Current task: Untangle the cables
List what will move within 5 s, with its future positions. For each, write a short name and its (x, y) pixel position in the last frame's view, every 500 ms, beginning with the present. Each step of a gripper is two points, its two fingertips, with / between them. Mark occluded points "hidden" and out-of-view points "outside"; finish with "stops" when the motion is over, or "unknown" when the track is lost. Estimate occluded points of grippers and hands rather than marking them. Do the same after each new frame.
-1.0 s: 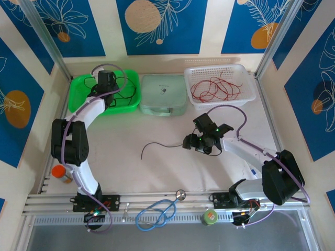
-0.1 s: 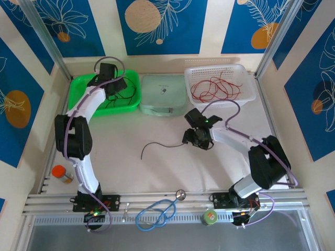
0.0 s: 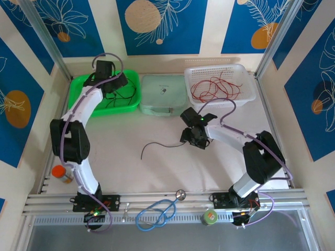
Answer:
thin black cable: (177, 144) (177, 144) (181, 146) (172, 145) (171, 142) (166, 138) (158, 126) (149, 113) (134, 98) (115, 82) (108, 82)
robot's left gripper: (105, 88)/(121, 80) (104, 73)/(122, 67) (99, 76)/(118, 73) (109, 89)/(124, 88) (142, 107)/(153, 109) (149, 114)/(162, 114) (155, 110)/(161, 110) (155, 106)/(155, 106) (128, 66)/(129, 66) (105, 44)/(105, 44) (102, 50)/(103, 50)
robot's right gripper: (186, 141)/(199, 145) (181, 141)/(192, 145) (187, 144)/(188, 144) (178, 137)/(178, 137) (175, 133)/(175, 133) (169, 126)/(169, 126) (161, 127)/(161, 127) (157, 129)/(166, 124) (174, 127)/(185, 125) (181, 130)/(192, 128) (179, 131)/(190, 130)

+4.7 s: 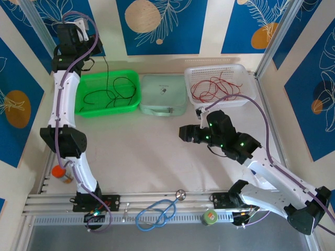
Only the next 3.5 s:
thin black cable: (107, 75) (109, 87) (106, 91) (103, 94) stops
robot's left gripper: (98, 41)/(99, 41) (106, 62)/(107, 62) (106, 87)/(107, 87) (99, 96)/(106, 88) (98, 89)/(108, 75) (81, 84)/(97, 76) (82, 126)/(101, 121) (94, 127)/(111, 125)
robot's right gripper: (181, 130)/(192, 129) (179, 131)/(190, 130) (178, 131)/(189, 130) (181, 132)/(192, 131) (184, 133)/(195, 132) (211, 127)/(228, 129) (226, 130)/(239, 133) (216, 120)/(229, 121)

